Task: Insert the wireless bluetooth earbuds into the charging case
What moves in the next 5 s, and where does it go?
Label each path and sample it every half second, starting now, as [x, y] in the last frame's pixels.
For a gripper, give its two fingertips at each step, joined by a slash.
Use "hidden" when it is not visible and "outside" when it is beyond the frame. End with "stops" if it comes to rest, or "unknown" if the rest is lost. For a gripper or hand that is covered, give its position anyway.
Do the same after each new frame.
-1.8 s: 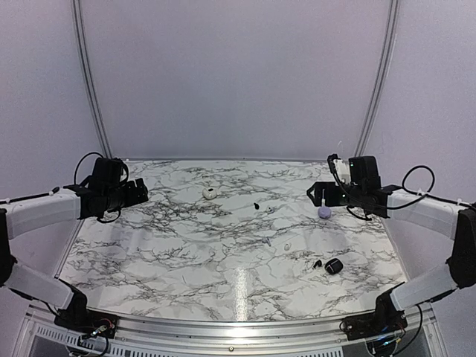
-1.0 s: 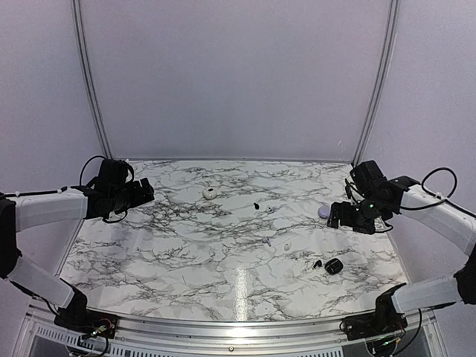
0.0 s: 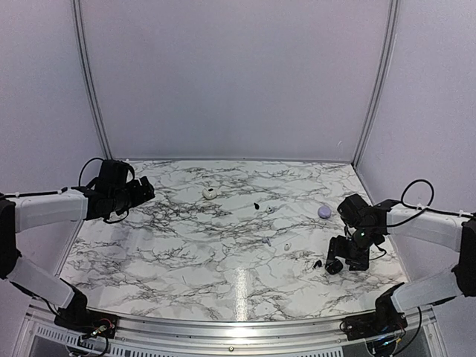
black charging case: [334, 266] [336, 267] [338, 267] [336, 246] [294, 217] [257, 217] [233, 222] [232, 221] [231, 217] [230, 219] [228, 230]
robot's left gripper: [128, 201]/[151, 189] [125, 205]/[149, 192] [124, 204]/[148, 192] [126, 196]/[150, 185] [159, 196]/[179, 198] [193, 217]/[210, 247] [210, 210]/[228, 248] [216, 206]/[236, 243] [221, 204]/[238, 235] [225, 206]/[238, 232] [226, 210]/[238, 234]
robot's right gripper: [328, 261]/[350, 268] [329, 264]/[347, 270] [331, 264]/[346, 269] [329, 245]/[343, 248] [292, 216]/[303, 216] [239, 225]/[243, 223] [234, 231]/[231, 228] [233, 227]/[229, 226] stops

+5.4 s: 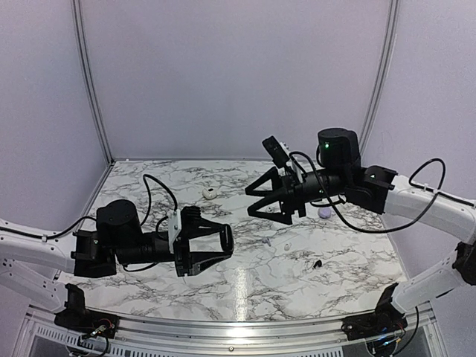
black charging case: [227, 239] [221, 250] [225, 277] [226, 286] [228, 294] [228, 300] [227, 303] [226, 303] [227, 264] [224, 240] [220, 231]
robot's left gripper: [225, 227]/[230, 252] [223, 246]/[218, 264] [228, 277]/[217, 291] [230, 290]/[219, 304] [231, 293]/[219, 307] [230, 299]/[217, 313] [230, 303]/[216, 316] [231, 300]/[216, 316] [213, 246]/[203, 280] [205, 219]/[210, 247] [216, 231]/[219, 249]
robot's right gripper: [248, 212]/[246, 193] [248, 246]/[242, 215] [241, 283]/[230, 256] [238, 303]/[225, 279] [235, 308]/[222, 286] [232, 312]/[222, 293] [228, 314]/[221, 301] [227, 312]/[221, 299] [232, 280]/[229, 269] [228, 223]/[229, 214] [221, 238]/[221, 229]

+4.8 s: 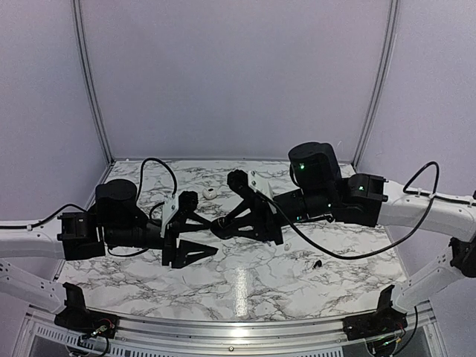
black charging case: [222, 228] [218, 236] [217, 235] [217, 234] [215, 229] [213, 223] [211, 221] [209, 220] [208, 220] [201, 224] [194, 230]
robot's left gripper: [212, 226]/[216, 251] [218, 232]/[220, 246] [219, 233]/[221, 248] [219, 236]/[220, 246] [216, 231]/[217, 241] [212, 229]/[214, 239] [207, 226]/[209, 236] [206, 224]/[209, 234] [206, 226]/[209, 235] [202, 232]/[204, 242] [189, 235]/[190, 247]
robot's right gripper: [224, 231]/[225, 222] [220, 239]/[220, 230] [219, 238]/[219, 229] [219, 241]/[219, 228] [220, 235]/[220, 216] [227, 211]/[229, 195] [249, 194]/[256, 174] [292, 227]/[304, 224] [314, 253]/[327, 255] [314, 263]/[327, 265] [314, 263]/[327, 265]

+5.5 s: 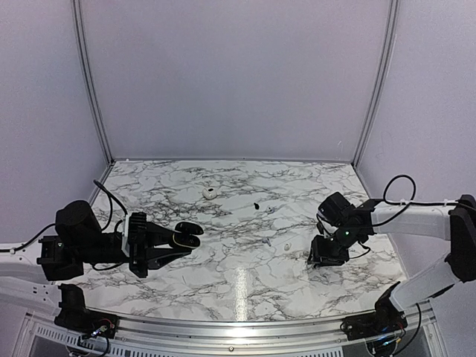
black charging case: [187, 235] [192, 239] [194, 241] [194, 241] [194, 240] [194, 235] [187, 215] [181, 202] [177, 196] stops
black earbud: [317, 264] [316, 263] [316, 263] [315, 264] [313, 263] [309, 255] [287, 196] [247, 186] [213, 189] [190, 193] [182, 193]
robot's left gripper: [189, 238]/[190, 250] [192, 241]/[193, 254] [194, 244]/[195, 256] [194, 244]/[195, 256] [194, 243]/[195, 255] [194, 239]/[195, 251] [188, 219]/[192, 229] [185, 206]/[190, 217] [180, 199]/[186, 209] [184, 200]/[189, 210] [186, 200]/[191, 209]
robot's right gripper: [309, 262]/[322, 264] [307, 255]/[319, 256] [315, 257]/[327, 258] [314, 263]/[322, 263] [312, 260]/[318, 260] [308, 251]/[313, 252] [291, 177]/[294, 178] [246, 165]/[248, 163] [215, 182]/[216, 176] [190, 188]/[191, 182] [181, 192]/[182, 185]

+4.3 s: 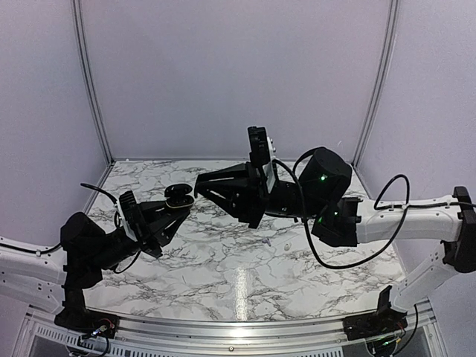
black charging case: [179, 196] [180, 196] [179, 195] [178, 194] [177, 192] [175, 191] [175, 190] [174, 189] stops
black earbud: [196, 192] [184, 193] [179, 192] [176, 191] [175, 190] hidden hidden hidden hidden hidden hidden
robot's left gripper: [182, 200]/[188, 210] [185, 200]/[190, 210] [186, 199]/[191, 209] [185, 198]/[190, 208] [184, 198]/[189, 207] [183, 195]/[188, 205] [182, 194]/[187, 203] [180, 192]/[186, 200] [179, 191]/[185, 199] stops
robot's right gripper: [198, 185]/[199, 179] [184, 189]/[185, 183] [178, 189]/[180, 183] [175, 185]/[176, 179] [174, 184]/[176, 179] [172, 186]/[173, 180] [172, 182]/[174, 177] [171, 180]/[173, 176] [171, 178]/[173, 175] [170, 178]/[174, 174] [172, 175]/[176, 172]

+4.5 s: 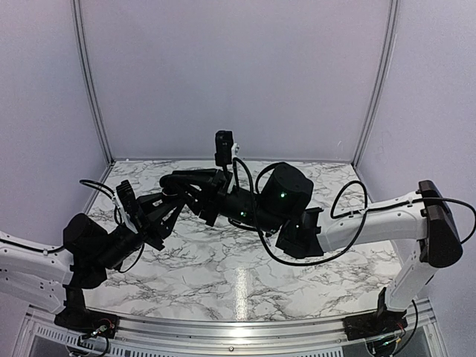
black charging case: [173, 187] [172, 186] [171, 186] [171, 187] [174, 190] [178, 193] [181, 197] [181, 195] [179, 191] stops
robot's left gripper: [178, 191]/[184, 199] [176, 190]/[182, 198] [176, 189]/[182, 197] [177, 190]/[183, 198] [177, 190]/[183, 198] [184, 198]/[189, 206] [186, 201]/[191, 209] [186, 200]/[191, 209] [185, 196]/[189, 204] stops
robot's right gripper: [171, 178]/[175, 174] [172, 175]/[176, 172] [168, 177]/[172, 174] [167, 178]/[170, 175] [164, 179]/[167, 175] [164, 181]/[167, 177] [166, 185]/[169, 181] [174, 187]/[177, 182] [176, 182]/[178, 177] [175, 180]/[177, 175] [177, 176]/[180, 171]

